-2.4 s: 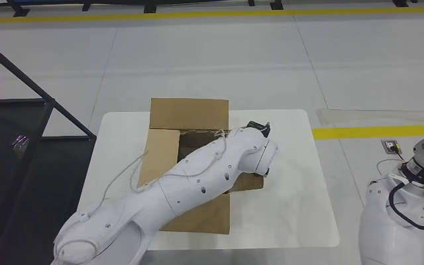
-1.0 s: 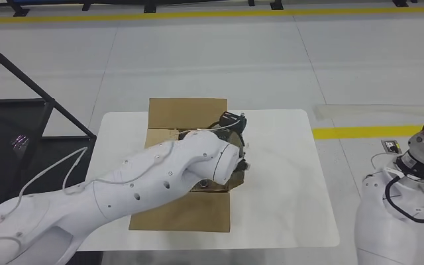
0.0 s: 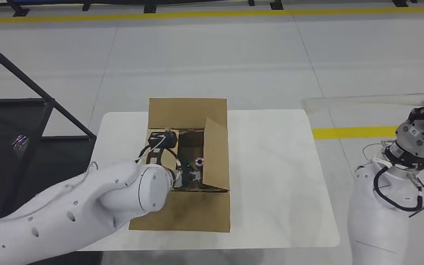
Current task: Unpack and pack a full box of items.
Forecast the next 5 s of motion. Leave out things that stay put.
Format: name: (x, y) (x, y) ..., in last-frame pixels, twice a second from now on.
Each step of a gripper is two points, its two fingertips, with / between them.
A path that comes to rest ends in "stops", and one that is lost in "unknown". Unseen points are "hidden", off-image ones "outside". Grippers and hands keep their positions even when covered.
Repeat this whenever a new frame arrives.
clear tape strip: (377, 101) (376, 101) (377, 103) (379, 106) (377, 107) (376, 107) (374, 105) (371, 104) (363, 101) (354, 97) (344, 93)
robot's left gripper: (158, 175)/(202, 175) (163, 169)/(205, 162) (175, 179)/(214, 166) (178, 172)/(217, 159) (182, 154)/(221, 136) (195, 167)/(229, 150) (197, 176)/(230, 159) (202, 168)/(234, 150) (172, 141)/(176, 110) (165, 154)/(167, 125) (142, 176)/(125, 140)
robot's right gripper: outside outside outside outside outside outside outside outside (422, 84)/(422, 83) (404, 78)/(404, 78) (404, 78)/(404, 78)

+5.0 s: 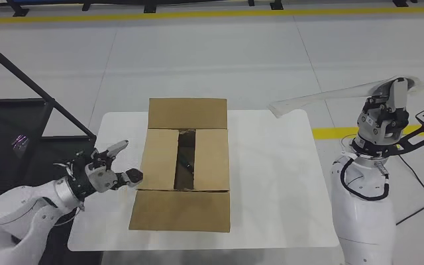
robot's left gripper: (142, 176)/(125, 140) (123, 219)/(125, 187) (125, 223)/(130, 193) (139, 220)/(135, 193) (143, 200)/(126, 169) (154, 174)/(143, 142) (162, 169)/(157, 136) (145, 140)/(125, 104) (147, 138)/(126, 102) (140, 109)/(116, 76) (137, 113)/(139, 86)

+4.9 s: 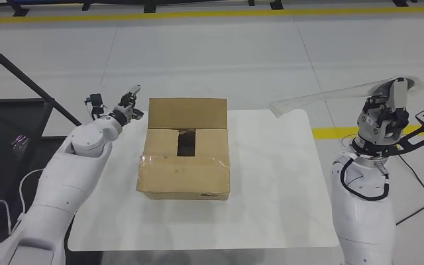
brown cardboard box: (185, 158) (185, 158) (185, 158) (185, 158) (186, 159) (188, 161) (192, 168) (196, 173) stops
robot's left gripper: (138, 113)/(138, 84) (133, 113)/(136, 87) (144, 116)/(152, 101) (144, 115)/(157, 102) (151, 116)/(164, 106) (151, 119)/(160, 114) (152, 132)/(158, 129) (158, 143)/(151, 136) (167, 158)/(165, 148) (168, 154)/(154, 138) (173, 167)/(168, 151)

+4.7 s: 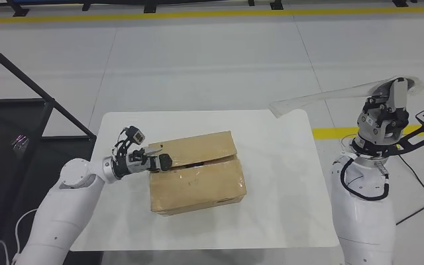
clear tape strip: (344, 93) (344, 93) (344, 93) (344, 93) (344, 93) (343, 93) (342, 92) (315, 81) (304, 83) (250, 98) (251, 98)
robot's left gripper: (171, 162)/(160, 145) (174, 168)/(169, 152) (180, 182)/(174, 172) (186, 192)/(177, 184) (185, 222)/(188, 223) (180, 210)/(192, 225) (179, 187)/(169, 208) (164, 138)/(141, 151) (166, 138)/(150, 151) (183, 120)/(187, 134) (192, 123)/(197, 140)
robot's right gripper: (404, 78)/(404, 78) (404, 78)/(404, 78) (404, 78)/(404, 78) (404, 78)/(404, 78) (404, 78)/(404, 78) (404, 78)/(404, 78) (404, 78)/(404, 78) (367, 61)/(367, 61) (351, 60)/(351, 60) (296, 72)/(296, 72) (297, 73)/(296, 73)

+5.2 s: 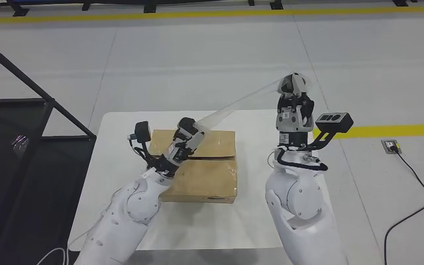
clear tape strip: (251, 97) (250, 97) (250, 93) (249, 91) (245, 91) (242, 92) (245, 94) (250, 95) (254, 97) (254, 99) (250, 105)
robot's left gripper: (190, 120)/(202, 136) (192, 114)/(206, 124) (193, 116)/(201, 120) (200, 116)/(209, 121) (193, 109)/(206, 114) (185, 107)/(200, 113) (184, 106)/(192, 109) (181, 105)/(191, 109) (175, 122)/(191, 137) (174, 122)/(199, 141) (181, 115)/(211, 129)
robot's right gripper: (297, 73)/(296, 73) (293, 74)/(293, 74) (296, 72)/(295, 72) (289, 73)/(289, 73) (290, 75)/(289, 75) (287, 77)/(286, 78) (287, 79)/(287, 79) (289, 80)/(288, 80) (302, 79)/(302, 79) (301, 84)/(301, 84) (297, 92)/(296, 92)

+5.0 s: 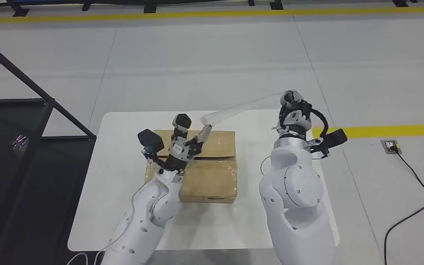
clear tape strip: (250, 105) (246, 107) (243, 105) (241, 106) (239, 110) (236, 116) (229, 123) (216, 131) (201, 140) (192, 150) (193, 157)
robot's left gripper: (181, 115)/(211, 129) (189, 114)/(211, 122) (188, 113)/(204, 119) (185, 110)/(201, 116) (187, 113)/(204, 121) (186, 116)/(203, 124) (189, 126)/(205, 134) (168, 131)/(184, 136) (152, 134)/(167, 138) (139, 142)/(157, 146) (131, 148)/(163, 154)
robot's right gripper: (297, 92)/(296, 92) (292, 94)/(291, 95) (290, 96)/(290, 96) (290, 97)/(289, 97) (284, 104)/(284, 104) (285, 107)/(285, 107) (276, 117)/(275, 117) (261, 128)/(260, 128) (251, 133)/(251, 133) (240, 150)/(240, 150) (238, 158)/(238, 159)

